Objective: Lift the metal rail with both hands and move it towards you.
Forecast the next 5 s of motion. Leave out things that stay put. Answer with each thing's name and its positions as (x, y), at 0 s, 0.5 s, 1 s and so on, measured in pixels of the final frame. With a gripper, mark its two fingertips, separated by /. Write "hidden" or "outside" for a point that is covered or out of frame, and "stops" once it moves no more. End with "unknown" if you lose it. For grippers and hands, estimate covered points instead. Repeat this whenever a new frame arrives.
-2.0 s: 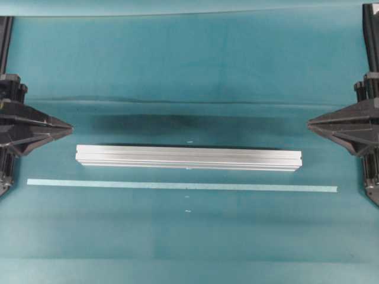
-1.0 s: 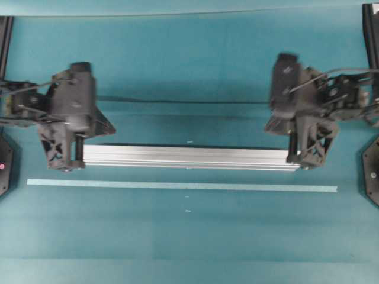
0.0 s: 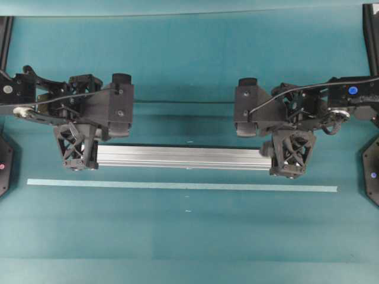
silver metal rail: (189, 157) (189, 157) (189, 157) (189, 157) (189, 157) (189, 158) (189, 154) (191, 143) (197, 128) (198, 119) (198, 115)
robot's left gripper: (125, 135)/(125, 140) (127, 122)/(123, 163) (131, 132)/(130, 171) (141, 140)/(140, 176) (140, 141)/(139, 176) (142, 156)/(141, 169) (141, 156)/(140, 169) (135, 138)/(134, 153) (131, 126)/(130, 142) (119, 112)/(118, 131) (124, 107)/(123, 127)
robot's right gripper: (257, 161)/(257, 138) (255, 172)/(254, 134) (252, 175)/(252, 139) (252, 179)/(252, 144) (252, 180)/(252, 146) (250, 172)/(251, 158) (250, 171)/(252, 157) (265, 155)/(266, 139) (281, 147)/(283, 129) (295, 144)/(297, 124) (300, 143)/(302, 122)

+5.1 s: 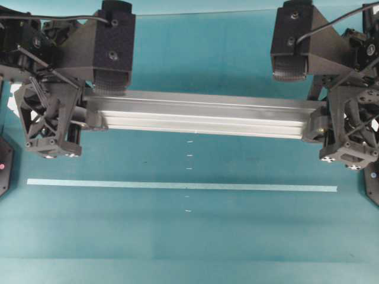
silver metal rail: (198, 114) (195, 121) (193, 137) (192, 155) (190, 167) (188, 172) stops
robot's left gripper: (124, 107)/(123, 127) (126, 114)/(124, 133) (134, 139)/(133, 155) (142, 154)/(141, 168) (141, 164)/(140, 177) (140, 169)/(140, 182) (141, 171)/(141, 184) (141, 171)/(140, 184) (142, 171)/(142, 185) (144, 160)/(142, 195) (139, 153)/(137, 189)
robot's right gripper: (299, 143)/(301, 122) (292, 146)/(294, 126) (275, 161)/(275, 143) (266, 172)/(266, 157) (257, 183)/(256, 169) (254, 187)/(254, 173) (252, 187)/(251, 174) (251, 187)/(251, 173) (251, 188)/(251, 173) (251, 201)/(253, 167) (246, 186)/(250, 152)

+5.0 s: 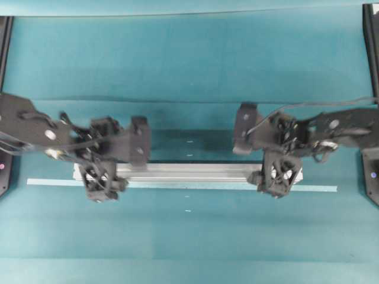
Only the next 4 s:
robot's left gripper: (139, 154)/(138, 189) (128, 137)/(126, 178) (108, 123)/(105, 168) (87, 111)/(82, 160) (72, 101)/(67, 153) stops
robot's right gripper: (246, 186)/(250, 152) (251, 172)/(254, 134) (272, 159)/(274, 116) (302, 151)/(302, 103) (317, 149)/(316, 101) stops

